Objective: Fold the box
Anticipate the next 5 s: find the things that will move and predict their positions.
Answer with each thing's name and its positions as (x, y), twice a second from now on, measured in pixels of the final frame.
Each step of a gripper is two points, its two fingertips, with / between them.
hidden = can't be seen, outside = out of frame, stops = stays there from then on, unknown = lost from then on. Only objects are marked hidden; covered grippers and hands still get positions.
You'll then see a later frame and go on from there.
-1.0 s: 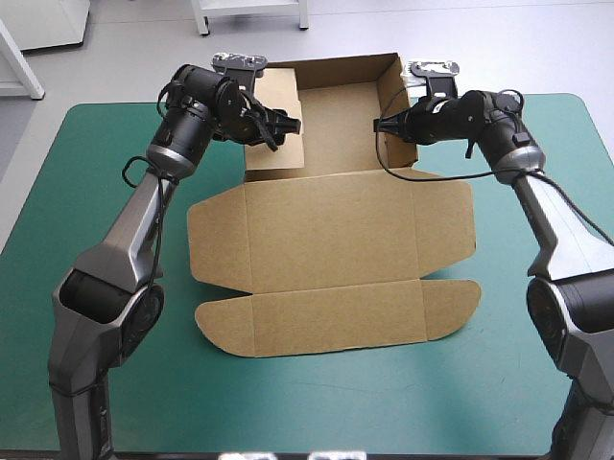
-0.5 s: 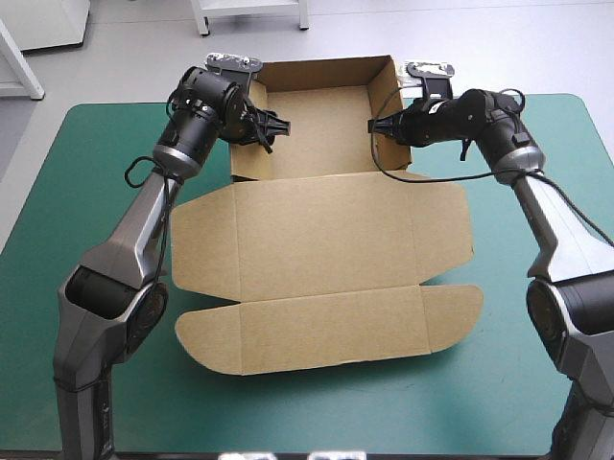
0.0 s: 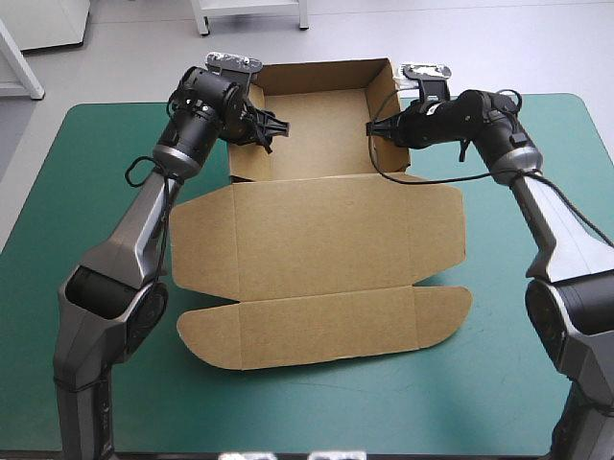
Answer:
brown cardboard box: (320, 221) (326, 226) (333, 231) (338, 241) (345, 244) (339, 245) (335, 246) (336, 254) (336, 267) (334, 272) (331, 271)
left gripper: (240, 145)/(250, 145) (239, 147)/(250, 147) (243, 150)/(253, 150) (247, 156)/(261, 156) (246, 157)/(286, 159) (238, 169)/(277, 172) (241, 175)/(267, 176) (251, 180)/(260, 180) (254, 194)/(263, 194) (255, 199)/(264, 199) (246, 192)/(275, 194)
right gripper: (388, 144)/(397, 144) (392, 148)/(401, 148) (397, 152)/(407, 152) (403, 159)/(413, 159) (406, 164)/(415, 164) (401, 165)/(411, 165) (400, 167)/(410, 167) (402, 175)/(412, 175) (401, 188)/(411, 188) (400, 194)/(410, 194) (393, 191)/(419, 190)

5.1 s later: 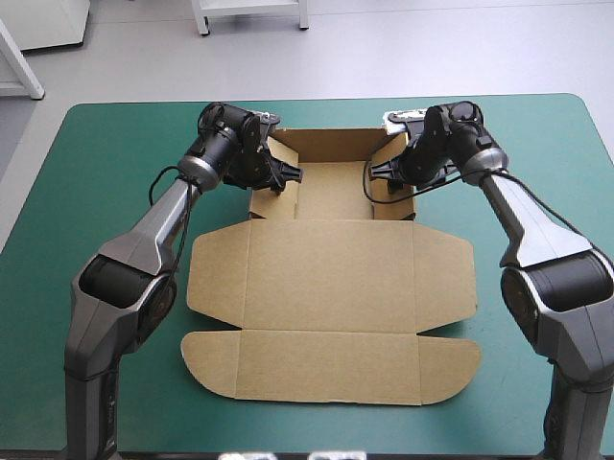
brown cardboard box: (330, 270) (331, 273) (331, 273) (331, 273) (331, 271) (346, 273) (401, 273) (489, 264) (530, 281) (542, 289) (542, 289)
left gripper: (243, 189)/(279, 192) (225, 144)/(266, 147) (183, 125)/(228, 131) (116, 228)/(169, 243) (69, 301)/(123, 320) (51, 327)/(105, 347) (51, 326)/(105, 347) (51, 325)/(104, 348) (50, 325)/(104, 347) (51, 325)/(105, 348) (34, 317)/(92, 339)
right gripper: (390, 191)/(423, 189) (400, 164)/(435, 161) (420, 151)/(454, 145) (419, 152)/(455, 147) (398, 172)/(434, 169) (393, 190)/(418, 188) (446, 184)/(456, 182) (553, 182)/(562, 182) (605, 208)/(612, 211) (612, 197)/(612, 203) (570, 196)/(608, 205)

